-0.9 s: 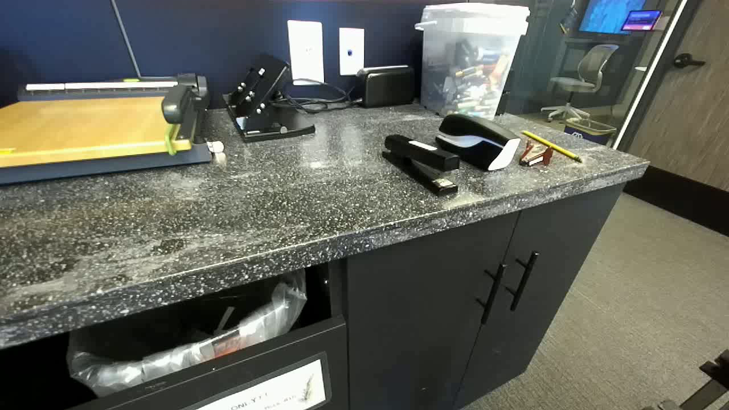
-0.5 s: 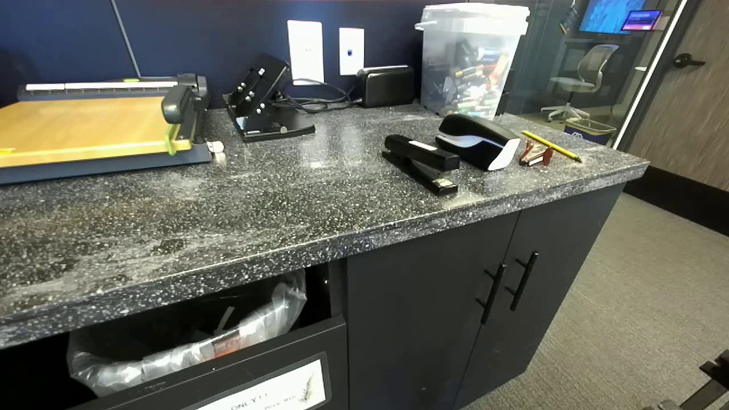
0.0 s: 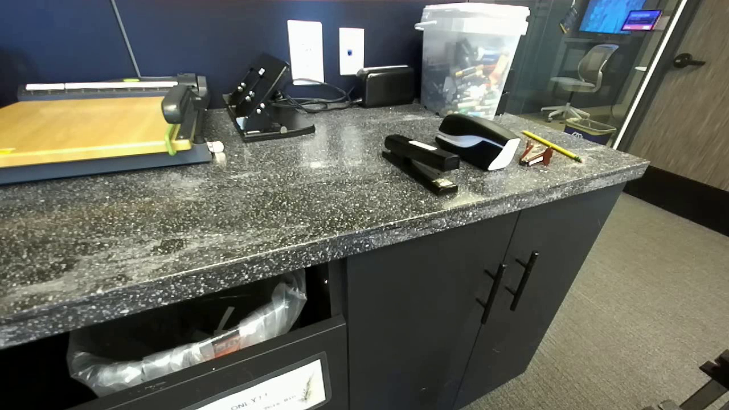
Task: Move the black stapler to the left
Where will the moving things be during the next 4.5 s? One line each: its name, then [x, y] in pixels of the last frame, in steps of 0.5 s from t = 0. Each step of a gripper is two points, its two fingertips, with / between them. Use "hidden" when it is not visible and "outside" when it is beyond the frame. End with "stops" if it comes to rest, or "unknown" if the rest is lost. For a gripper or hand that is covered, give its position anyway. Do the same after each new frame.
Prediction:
black stapler: [421, 164] [421, 164] [421, 164] [421, 164] [421, 164] [395, 157] [369, 150] [344, 165] [320, 179] [303, 189]
robot gripper: outside outside [432, 104]/[489, 100] [417, 157]/[467, 148] [415, 183]/[440, 177] [387, 178]/[415, 170] [360, 173]/[391, 164] [340, 191]/[375, 177] [320, 208]/[359, 190] [306, 220]/[349, 199]

